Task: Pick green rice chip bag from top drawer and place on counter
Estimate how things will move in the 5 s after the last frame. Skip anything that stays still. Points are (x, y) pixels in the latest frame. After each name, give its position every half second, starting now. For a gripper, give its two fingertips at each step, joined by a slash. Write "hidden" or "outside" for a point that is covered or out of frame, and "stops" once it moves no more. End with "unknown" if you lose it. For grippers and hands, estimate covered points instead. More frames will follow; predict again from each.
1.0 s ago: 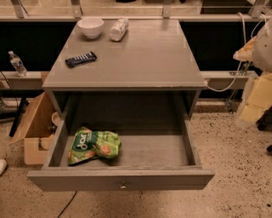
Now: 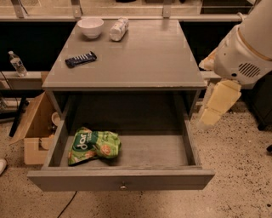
green rice chip bag: (94, 146) (94, 146) (94, 146) (94, 146) (94, 146) (94, 146) (94, 146) (94, 146) (94, 146) (110, 137) (126, 128)
robot gripper: (202, 128)/(201, 117) (192, 130)/(191, 119) (163, 137)/(161, 127) (131, 136)/(130, 128) (113, 133)/(113, 126) (110, 142)/(110, 134) (103, 153)/(104, 142) (100, 156)/(100, 145) (97, 155)/(98, 147) (114, 144)/(115, 138) (131, 133)/(131, 129)

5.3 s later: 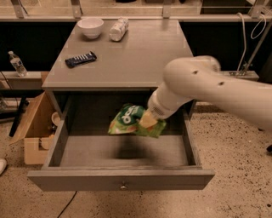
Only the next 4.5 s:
green rice chip bag: (136, 122) (150, 110) (166, 105) (178, 99) (181, 85) (185, 71) (173, 61) (159, 53) (151, 45) (147, 40)
robot gripper: (142, 126)/(142, 123) (155, 113)/(155, 109) (170, 107)/(170, 103) (181, 100)/(180, 96) (183, 85)/(182, 82) (185, 71)/(184, 67) (174, 61)/(173, 57) (162, 54)/(161, 50) (154, 46)/(153, 43) (151, 42)/(150, 39)

